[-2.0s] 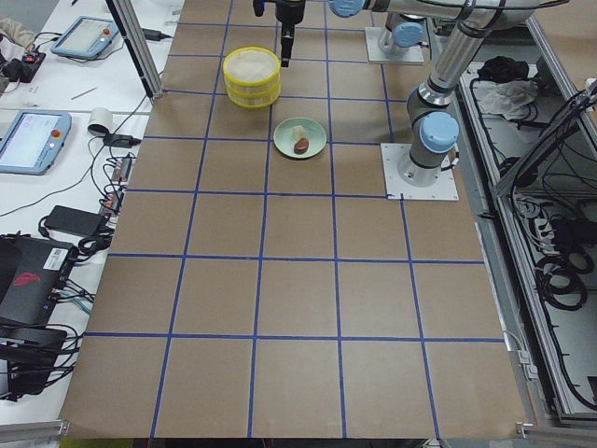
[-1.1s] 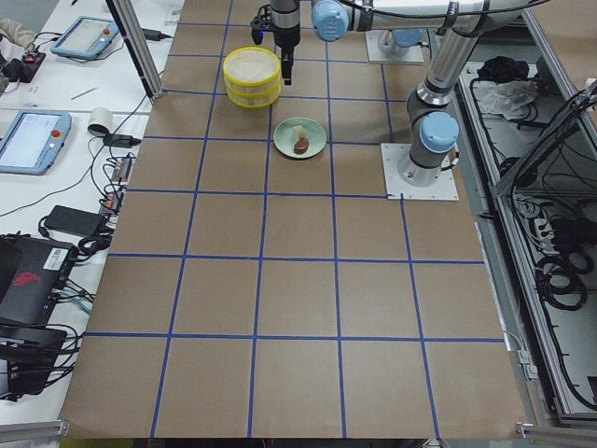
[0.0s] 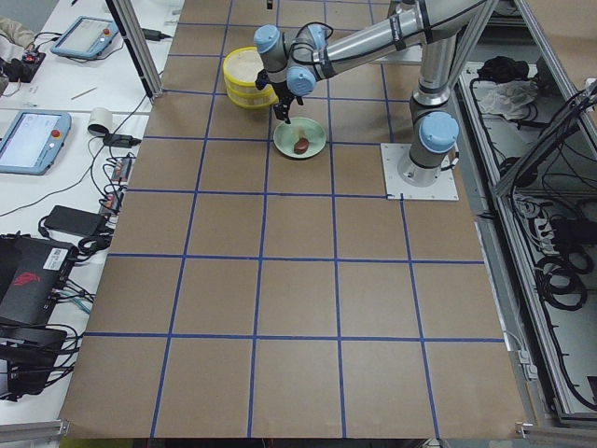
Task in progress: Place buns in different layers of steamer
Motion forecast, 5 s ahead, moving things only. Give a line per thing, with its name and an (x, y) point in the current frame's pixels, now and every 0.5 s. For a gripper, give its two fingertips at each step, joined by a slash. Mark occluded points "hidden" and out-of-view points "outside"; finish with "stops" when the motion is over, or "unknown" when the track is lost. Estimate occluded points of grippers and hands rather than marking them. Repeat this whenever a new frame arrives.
white bun: (298, 133) (298, 133) (298, 133) (294, 128) (287, 118) (277, 105) (262, 83) (260, 84) (257, 85) (256, 86) hidden
yellow steamer layer: (252, 71) (252, 71) (252, 71) (252, 69) (252, 64) (253, 51) (259, 19) (262, 14) (265, 9) (266, 10) (262, 23)
robot's left gripper: (289, 123)/(300, 106) (290, 133)/(302, 116) (293, 138)/(304, 122) (298, 138)/(305, 126) (293, 127)/(296, 124) (281, 107)/(282, 106) (264, 84)/(265, 82) (253, 71)/(254, 69) (256, 81)/(257, 79) (256, 85)/(260, 79) (251, 83)/(260, 66)
robot's right gripper: (272, 6)/outside (262, 36)/(266, 25) (257, 54)/(261, 43) (259, 58)/(261, 52) (260, 54)/(260, 53) (260, 37)/(261, 36) (265, 4)/(265, 3) outside stops

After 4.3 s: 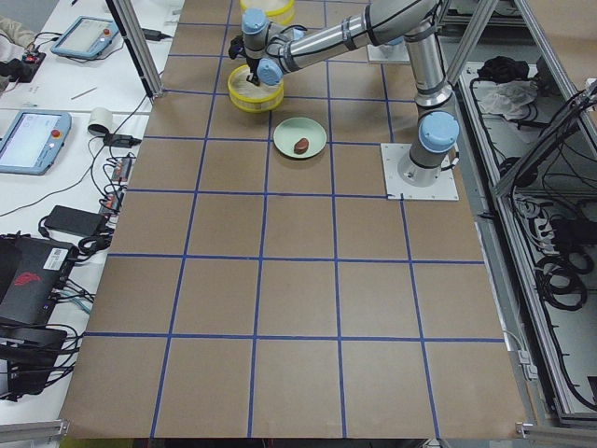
brown bun: (301, 146) (301, 146) (301, 146) (301, 146) (301, 146) (301, 146) (301, 146) (301, 146) (297, 139) (281, 119) (267, 97)
yellow steamer layer: (268, 6) (263, 19) (259, 33) (255, 46) (255, 61) (254, 72) stops
robot's left gripper: (257, 84)/(259, 81) (252, 85)/(261, 69) (251, 87)/(260, 71) (257, 110)/(264, 93) (278, 134)/(284, 116) (289, 148)/(296, 130) (297, 151)/(303, 133) (302, 151)/(307, 138) (301, 144)/(302, 141) (280, 122)/(281, 119) (268, 96)/(268, 93)
robot's right gripper: outside outside (268, 8)/(268, 7) (265, 30)/(266, 29) (265, 52)/(265, 51) (264, 57)/(265, 55) (262, 55)/(263, 54) (263, 57)/(263, 55) (263, 57)/(264, 56) (263, 55)/(264, 54) (261, 41)/(266, 30)

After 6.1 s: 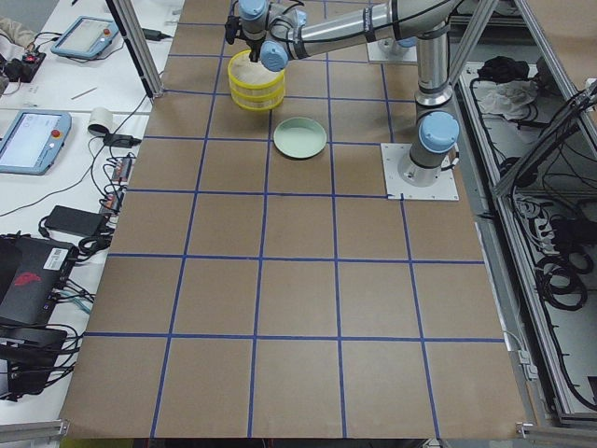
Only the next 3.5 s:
brown bun: (256, 57) (254, 69) (253, 78) stops
robot's left gripper: (258, 57)/(258, 53) (256, 67)/(257, 53) (255, 69)/(257, 47) (257, 75)/(260, 55) (269, 78)/(274, 61) (283, 74)/(285, 56) (291, 69)/(291, 51) (292, 69)/(292, 51)

